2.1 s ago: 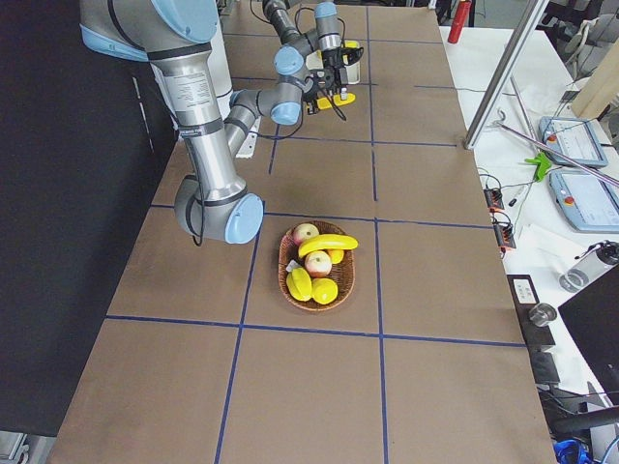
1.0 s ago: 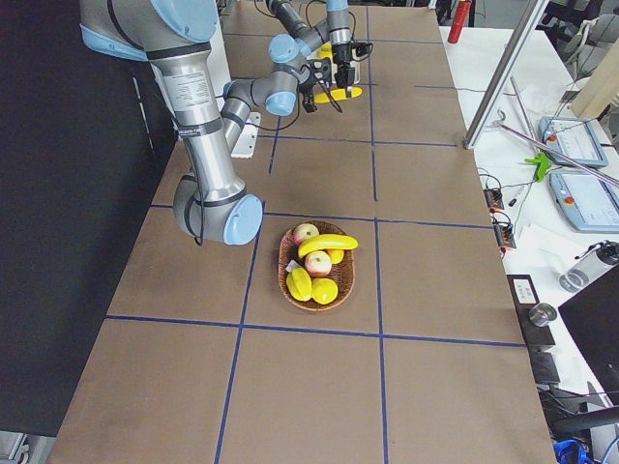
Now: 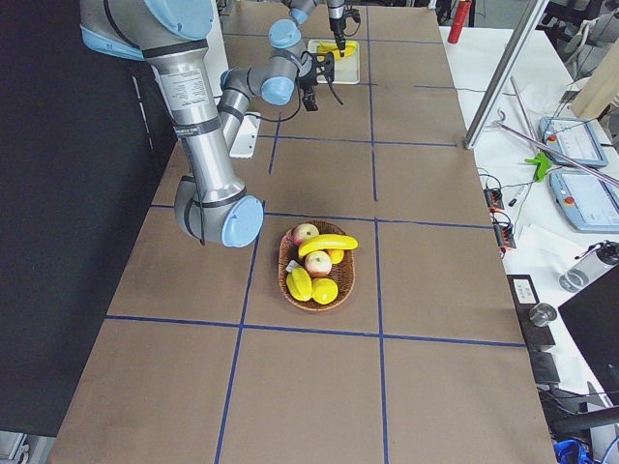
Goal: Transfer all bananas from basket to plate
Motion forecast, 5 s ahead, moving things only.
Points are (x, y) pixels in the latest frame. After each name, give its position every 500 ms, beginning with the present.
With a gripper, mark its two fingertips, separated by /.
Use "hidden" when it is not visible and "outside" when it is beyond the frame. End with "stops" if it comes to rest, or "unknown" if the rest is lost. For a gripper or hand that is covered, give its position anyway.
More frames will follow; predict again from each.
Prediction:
yellow banana: (336, 48) (336, 48) (336, 49) (335, 55) (334, 59) stops
yellow banana: (328, 243) (328, 243) (328, 243) (328, 243) (328, 243) (328, 243) (328, 243) (328, 243) (330, 235) (341, 200) (351, 164)
robot's left gripper: (341, 55)/(343, 57) (341, 55)/(343, 58) (341, 55)/(343, 58) (338, 50)/(342, 57) (338, 50)/(343, 57) (330, 65)/(336, 73) (330, 71)/(335, 80) stops
robot's right gripper: (315, 87)/(315, 110) (317, 87)/(316, 110) (317, 88)/(317, 110) (322, 95)/(321, 118) (322, 144)/(325, 167) (315, 197)/(320, 220) (314, 225)/(318, 248) (316, 232)/(320, 254) (318, 240)/(319, 251) (321, 226)/(323, 237) (336, 182)/(338, 194)

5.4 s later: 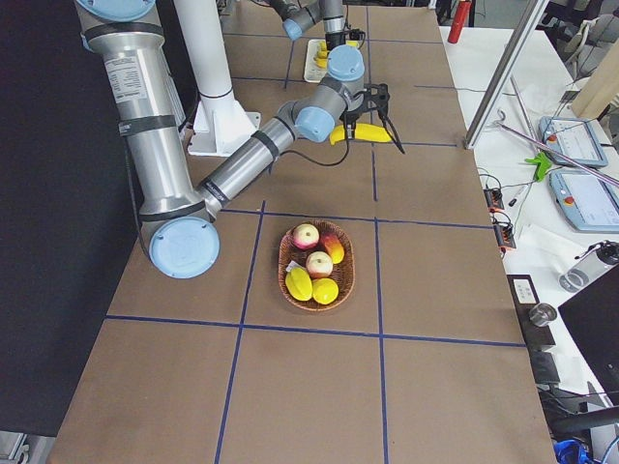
yellow banana: (361, 133) (337, 115) (313, 96) (306, 91) (305, 91) (305, 91) (305, 91) (306, 91) (315, 78) (324, 65) (332, 53)
robot's left gripper: (337, 81)/(345, 82) (340, 83)/(350, 79) (339, 81)/(350, 74) (329, 87)/(338, 80) (316, 92)/(320, 85) (312, 95)/(315, 89) (313, 98)/(314, 95) (315, 99)/(316, 96) (331, 101)/(333, 101) (349, 76)/(352, 78) (339, 65)/(342, 68)
robot's right gripper: (351, 125)/(351, 136) (329, 92)/(329, 102) (301, 87)/(302, 97) (294, 87)/(295, 97) (294, 86)/(295, 96) (294, 85)/(295, 95) (295, 86)/(296, 95) (293, 75)/(295, 97) (290, 69)/(292, 93) (298, 76)/(297, 99) (323, 97)/(322, 120)

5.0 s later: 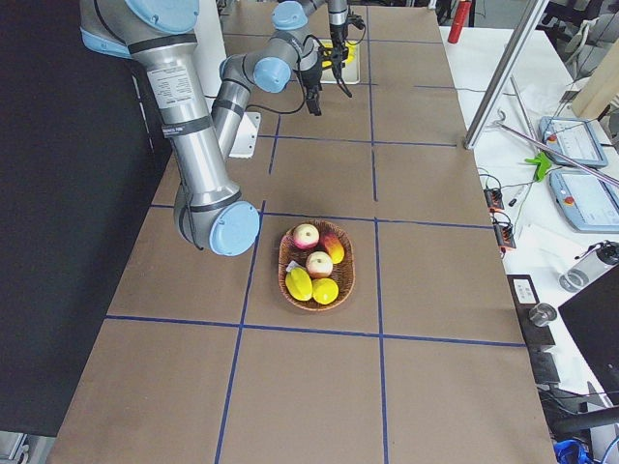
yellow banana: (333, 52) (335, 49) (336, 49) (336, 54) (336, 63) (336, 71) stops
robot's left gripper: (339, 65)/(342, 68) (341, 67)/(344, 70) (341, 63)/(346, 70) (345, 40)/(348, 50) (354, 4)/(352, 14) outside outside stops
robot's right gripper: (323, 97)/(323, 120) (329, 110)/(329, 132) (331, 114)/(332, 136) (346, 153)/(352, 175) (353, 227)/(364, 258) (355, 275)/(362, 310) (347, 290)/(351, 325) (339, 300)/(341, 336) (338, 305)/(338, 341) (328, 309)/(326, 346) (326, 307)/(324, 343)

